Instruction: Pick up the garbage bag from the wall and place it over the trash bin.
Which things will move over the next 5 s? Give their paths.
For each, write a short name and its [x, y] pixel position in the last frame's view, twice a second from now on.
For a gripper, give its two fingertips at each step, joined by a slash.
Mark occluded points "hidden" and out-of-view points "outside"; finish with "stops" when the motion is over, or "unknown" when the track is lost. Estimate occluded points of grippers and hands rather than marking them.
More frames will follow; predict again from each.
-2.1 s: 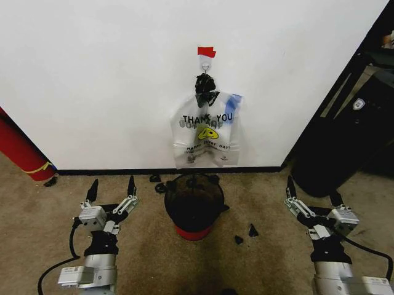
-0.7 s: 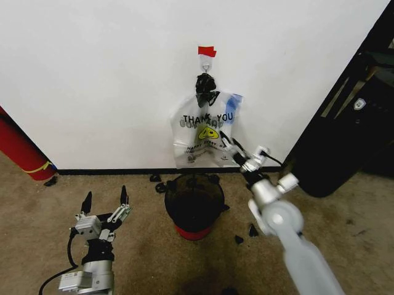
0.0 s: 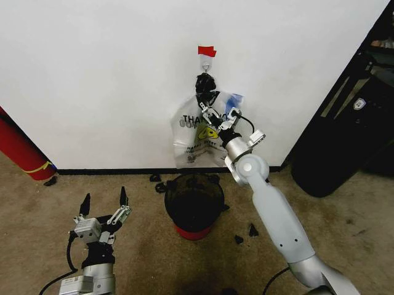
translucent plastic bag with blue handles: [207, 130] [207, 130] [207, 130] [207, 130] [205, 132] [209, 133] [217, 137] [219, 141] [219, 143] [217, 143] [215, 141]
robot's left gripper: [90, 194]/[122, 187] [89, 194]/[122, 187] [90, 193]/[123, 187] [90, 192]/[123, 186] [95, 191]/[127, 185] [100, 190]/[131, 185] [106, 187]/[136, 183] [113, 184]/[142, 180] [115, 181]/[144, 178] [114, 183]/[143, 179] [121, 178]/[150, 176]
robot's right gripper: [210, 107]/[199, 99] [209, 101]/[201, 94] [209, 98]/[207, 96] [210, 101]/[210, 101] [215, 123]/[215, 123] [221, 139]/[221, 139] [228, 163]/[228, 163] [235, 181]/[234, 181] [238, 193]/[238, 193] [237, 206]/[237, 206] [237, 191]/[237, 191]

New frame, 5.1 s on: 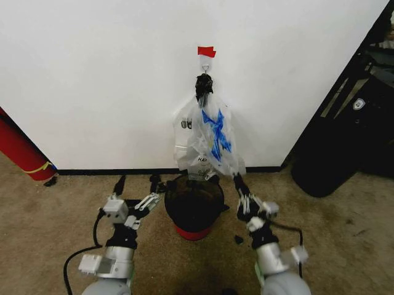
robot's left gripper: [127, 175]/[156, 175] [160, 148]/[187, 152] [202, 137]/[227, 148] [207, 136]/[230, 144] [208, 140]/[220, 144] [218, 135]/[219, 135] [214, 139]/[214, 139] [210, 138]/[210, 138] [212, 138]/[212, 138] stops
robot's right gripper: [238, 181]/[238, 181] [229, 167]/[229, 167] [240, 168]/[239, 168] [243, 168]/[243, 168] [247, 166]/[247, 166] [254, 164]/[254, 164] [276, 156]/[264, 158] [258, 133]/[236, 146] [234, 126]/[215, 143] [226, 132]/[217, 140] [224, 135]/[223, 135]

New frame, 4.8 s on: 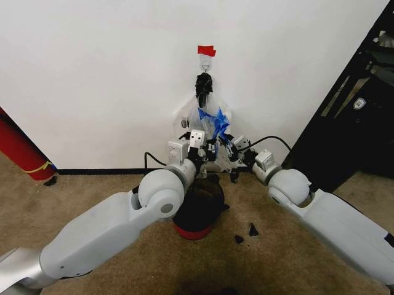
translucent plastic bag with blue handles: [210, 138] [212, 137] [214, 138] [216, 147] [214, 157] [207, 167] [200, 176] [194, 186] [194, 189] [192, 184] [190, 178]
robot's left gripper: [215, 139]/[215, 139] [201, 132]/[201, 132] [177, 149]/[178, 149] [177, 168]/[177, 168] [171, 174]/[171, 174] [157, 154]/[157, 154] [136, 142]/[136, 142] [148, 145]/[148, 145] [154, 172]/[155, 172] [149, 168]/[149, 168] [142, 148]/[142, 148]
robot's right gripper: [223, 136]/[220, 138] [235, 125]/[235, 125] [255, 136]/[255, 136] [264, 154]/[264, 154] [268, 150]/[268, 150] [272, 130]/[272, 131] [255, 122]/[255, 122] [226, 131]/[226, 131] [221, 162]/[221, 163] [220, 164]/[220, 164] [214, 129]/[214, 129]

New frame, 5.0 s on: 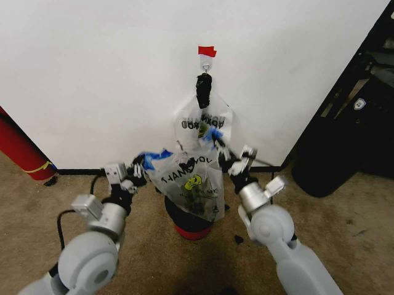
translucent plastic bag with blue handles: [190, 178] [193, 189] [194, 200] [195, 210] [195, 211] [194, 212] [194, 212] [195, 211] [201, 208] stops
robot's left gripper: [142, 148]/[142, 148] [150, 183]/[150, 183] [150, 219]/[150, 219] [153, 233]/[153, 233] [160, 233]/[160, 233] [161, 232]/[161, 232] [153, 232]/[164, 232] [147, 228]/[174, 232] [158, 214]/[185, 219] [154, 210]/[179, 208] [155, 217]/[182, 224]
robot's right gripper: [214, 129]/[214, 129] [224, 184]/[224, 184] [233, 206]/[233, 206] [237, 215]/[236, 215] [234, 210]/[234, 210] [235, 206]/[235, 206] [245, 208]/[237, 207] [260, 207]/[240, 211] [266, 202]/[243, 206] [262, 201]/[240, 206] [239, 204]/[217, 210]

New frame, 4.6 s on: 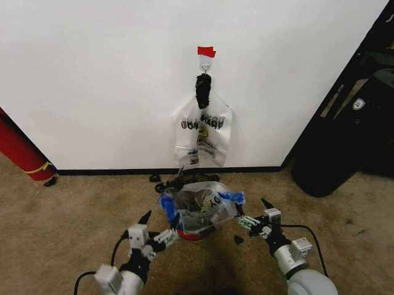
translucent plastic bag with blue handles: [200, 206] [199, 208] [198, 210] [196, 206] [193, 206] [192, 206] [193, 206] [199, 207] [199, 207] [197, 204] [197, 199]
red trash bin with black rim: [194, 206] [194, 206] [194, 206] [194, 206] [194, 206] [194, 206] [194, 206] [196, 206] [195, 204] [190, 200] [187, 201]
robot's left gripper: [152, 211]/[178, 213] [155, 217]/[182, 223] [146, 202]/[173, 205] [142, 184]/[169, 188] [148, 159]/[170, 167] [173, 161]/[188, 172] [181, 171]/[189, 178] [187, 175]/[188, 176] [185, 176]/[185, 176] [170, 177]/[171, 177] [164, 183]/[164, 183]
robot's right gripper: [261, 200]/[238, 205] [234, 205]/[212, 211] [237, 207]/[216, 214] [240, 196]/[218, 204] [263, 186]/[239, 194] [304, 189]/[278, 193] [310, 181]/[283, 184] [313, 179]/[286, 181] [313, 178]/[287, 180] [307, 179]/[281, 180] [297, 181]/[273, 182]

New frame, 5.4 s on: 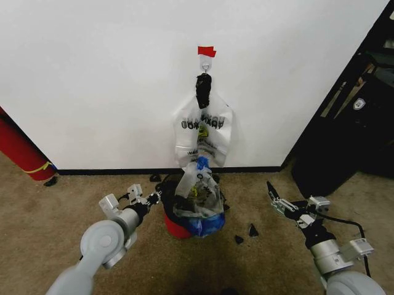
translucent plastic bag with blue handles: [199, 200] [196, 202] [194, 204] [194, 204] [194, 204] [193, 204] [193, 206] [192, 208] [193, 201] [187, 201] [187, 202]
red trash bin with black rim: [189, 205] [187, 205] [185, 206] [185, 206] [185, 206] [185, 206] [184, 206] [182, 208] [181, 200] [177, 200] [177, 202]
robot's left gripper: [162, 190]/[163, 190] [157, 192]/[163, 189] [136, 178]/[156, 175] [134, 166]/[161, 170] [133, 165]/[160, 168] [134, 165]/[161, 168] [134, 165]/[161, 168] [135, 165]/[161, 169] [153, 157]/[181, 169] [164, 153]/[188, 175] [170, 154]/[191, 175]
robot's right gripper: [294, 182]/[269, 184] [293, 183]/[268, 185] [276, 187]/[253, 188] [238, 188]/[217, 190] [224, 187]/[202, 189] [218, 192]/[200, 193] [211, 195]/[205, 195] [207, 195]/[206, 195] [208, 187]/[208, 187] [203, 185]/[202, 185] [205, 188]/[205, 188]

